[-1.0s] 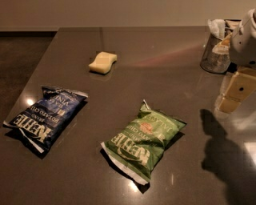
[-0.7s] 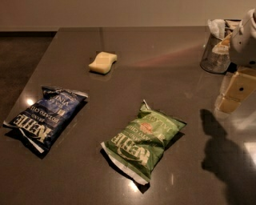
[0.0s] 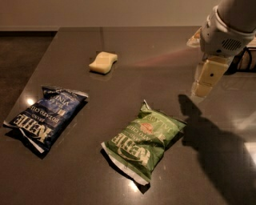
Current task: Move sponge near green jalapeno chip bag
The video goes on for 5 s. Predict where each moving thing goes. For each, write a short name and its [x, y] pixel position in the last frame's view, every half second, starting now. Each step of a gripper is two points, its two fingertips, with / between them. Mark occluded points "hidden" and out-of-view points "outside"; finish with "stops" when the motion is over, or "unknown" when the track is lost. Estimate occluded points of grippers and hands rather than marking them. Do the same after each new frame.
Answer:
yellow sponge: [103, 63] [103, 63] [103, 63] [103, 63] [103, 63] [103, 63] [103, 63] [103, 63] [104, 63] [112, 59] [122, 61]
robot gripper: [195, 100]/[188, 44] [170, 86]/[163, 38] [152, 79]/[143, 36] [136, 77]/[124, 37] [122, 75]/[108, 38] [115, 76]/[99, 42] [109, 75]/[95, 49] [105, 72]/[96, 57] [106, 70]/[98, 58] [114, 66]/[106, 55] [125, 67]/[118, 57]

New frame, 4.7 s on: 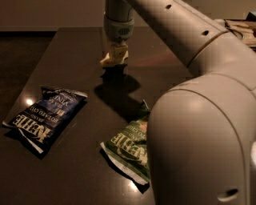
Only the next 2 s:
yellow sponge: [114, 58] [126, 63] [134, 71] [139, 82] [142, 92]
robot gripper: [117, 64]/[109, 54] [129, 69]/[122, 58] [139, 77]/[132, 67] [145, 87]/[139, 78] [148, 97]/[142, 87]

